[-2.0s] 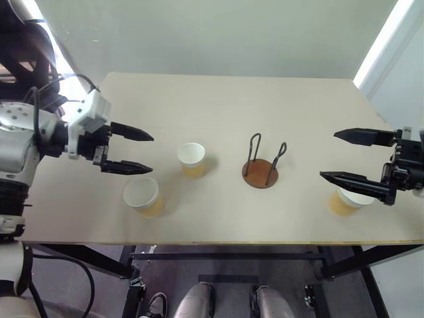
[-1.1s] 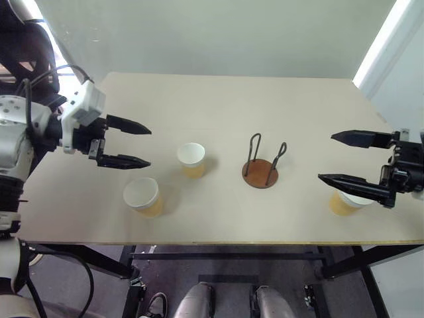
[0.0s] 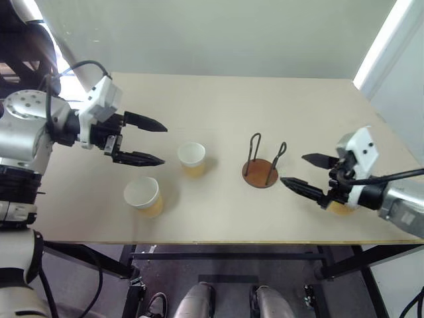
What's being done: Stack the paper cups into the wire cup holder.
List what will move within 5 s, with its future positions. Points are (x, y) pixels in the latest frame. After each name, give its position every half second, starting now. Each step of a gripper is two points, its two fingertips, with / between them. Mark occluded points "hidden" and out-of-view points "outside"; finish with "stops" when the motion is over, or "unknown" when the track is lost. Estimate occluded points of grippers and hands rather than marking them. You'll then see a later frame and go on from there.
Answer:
wire cup holder with wooden base: (262, 164) (262, 164) (261, 164) (260, 165) (258, 166) (240, 198) (237, 206) stops
right gripper: (301, 156)/(280, 179) (287, 164)/(265, 180) (275, 167)/(257, 179) (264, 166)/(253, 175) (259, 168)/(254, 172) (243, 202)/(241, 206) (240, 209)/(239, 214) (238, 211)/(238, 215) (255, 199)/(252, 225) (299, 192)/(296, 221) (358, 182)/(352, 213)

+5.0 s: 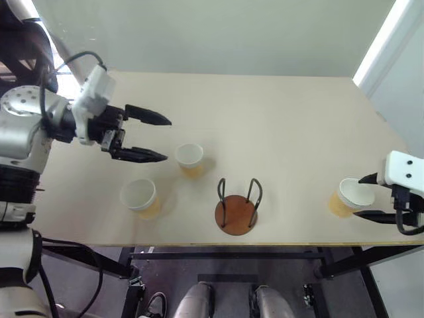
yellow and white paper cup: (350, 197) (350, 197) (348, 197) (347, 196) (314, 139) (265, 137) (242, 169) (242, 182) (240, 189) (236, 198) (234, 203)
yellow and white paper cup: (142, 197) (142, 197) (142, 197) (142, 197) (138, 199) (136, 200) stops
left gripper: (172, 124)/(168, 158) (160, 103)/(155, 141) (158, 107)/(153, 146) (158, 112)/(154, 150) (152, 120)/(150, 155) (152, 126)/(149, 161) (152, 130)/(150, 164) (152, 130)/(150, 164) (145, 134)/(142, 168) (125, 144)/(122, 178) (129, 158)/(120, 191)
right gripper: (358, 182)/(352, 213) (362, 182)/(356, 212) (348, 187)/(343, 214) (343, 194)/(337, 207) (324, 143)/(309, 157) (277, 142)/(262, 155) (249, 173)/(238, 184) (247, 186)/(238, 196) (262, 169)/(256, 183) (303, 121)/(298, 143) (339, 82)/(337, 113)

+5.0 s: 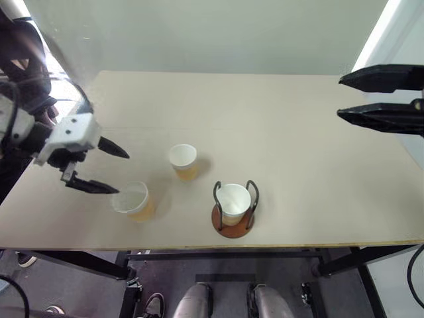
wire cup holder with wooden base: (235, 211) (235, 210) (235, 207) (235, 207) (235, 208) (236, 208) (239, 211) (244, 217) stops
yellow and white paper cup: (234, 203) (234, 203) (234, 201) (234, 201) (234, 201) (235, 201) (238, 204) (244, 210) stops
yellow and white paper cup: (134, 201) (134, 200) (136, 198) (137, 198) (150, 189) (176, 162) (205, 149) (237, 156) (253, 164) (250, 180) (250, 185)
yellow and white paper cup: (185, 162) (185, 162) (185, 162) (185, 162) (185, 162) hidden (189, 162) (195, 164) stops
left gripper: (129, 158)/(120, 191) (136, 187)/(116, 223) (135, 198)/(117, 231) (140, 204)/(127, 232) (148, 196)/(144, 215) (167, 166)/(170, 182) (194, 149)/(199, 165) (226, 158)/(227, 171) (241, 166)/(241, 178) (239, 183)/(236, 193) (239, 186)/(236, 196)
right gripper: (339, 82)/(337, 113) (339, 89)/(335, 117) (338, 90)/(334, 118) (338, 90)/(333, 118) (337, 93)/(332, 121) (341, 96)/(335, 124) (345, 128)/(337, 157) (343, 183)/(331, 215) (363, 184)/(333, 239) (372, 182)/(337, 237) (374, 178)/(337, 233)

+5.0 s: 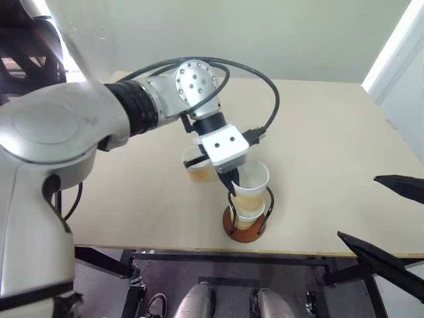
yellow and white paper cup: (250, 185) (251, 189) (250, 196) (248, 203) (248, 203) (248, 204) (248, 205) (248, 205) (248, 207) (247, 205) (244, 202)
yellow and white paper cup: (198, 164) (198, 164) (198, 164) (198, 164) (198, 164) (198, 164) (197, 166) (197, 165) (266, 121) (258, 166) (244, 183)
left gripper: (239, 186)/(236, 196) (241, 189)/(237, 199) (243, 194)/(231, 198) (241, 170)/(224, 182) (214, 137)/(206, 154) (199, 152)/(192, 167) (201, 166)/(195, 177) (196, 164)/(196, 172) (251, 119)/(257, 138) (245, 162)/(245, 178) (234, 183)/(228, 192)
right gripper: (374, 178)/(337, 233) (373, 175)/(336, 228) (372, 171)/(334, 225) (369, 170)/(332, 223) (362, 170)/(330, 222) (356, 168)/(327, 221) (353, 170)/(325, 223) (356, 171)/(327, 224) (366, 168)/(335, 220) (386, 171)/(349, 224) (390, 175)/(351, 229)

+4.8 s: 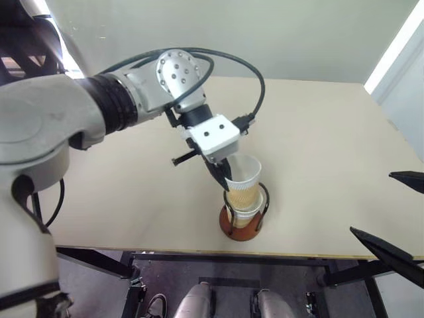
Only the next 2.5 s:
yellow and white paper cup: (242, 181) (246, 187) (244, 197) (243, 196) (241, 196) (239, 194)
left gripper: (232, 180)/(229, 191) (237, 186)/(226, 192) (229, 168)/(214, 181) (197, 121)/(191, 141) (161, 109)/(166, 128) (147, 118)/(157, 134)
right gripper: (389, 174)/(350, 228) (392, 177)/(352, 230) (393, 169)/(355, 219) (391, 151)/(358, 191) (396, 132)/(365, 164) (394, 123)/(363, 152)

